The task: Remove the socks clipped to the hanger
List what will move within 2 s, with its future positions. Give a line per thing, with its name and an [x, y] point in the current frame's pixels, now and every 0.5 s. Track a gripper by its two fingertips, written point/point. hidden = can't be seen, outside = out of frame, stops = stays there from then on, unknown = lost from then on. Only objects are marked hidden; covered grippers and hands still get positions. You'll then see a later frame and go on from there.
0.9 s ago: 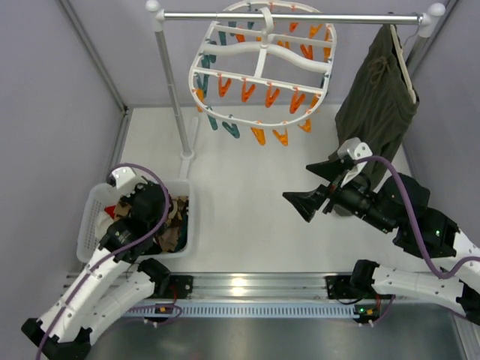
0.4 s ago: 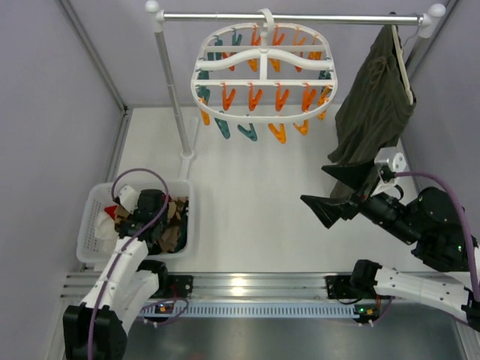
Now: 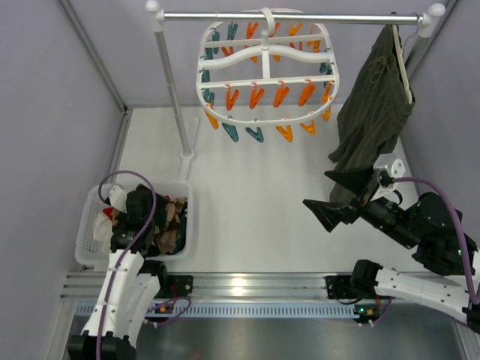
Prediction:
brown argyle sock: [129, 215] [135, 210] stops
robot's left gripper: [147, 215]/[160, 197] [133, 197]/[154, 179] [125, 194]/[155, 190] [122, 201]/[154, 200] [126, 203]/[157, 203]
robot's right gripper: [304, 197]/[325, 171] [316, 185]/[343, 168] [356, 180]/[391, 175] [370, 187]/[405, 185] [364, 188]/[400, 185]

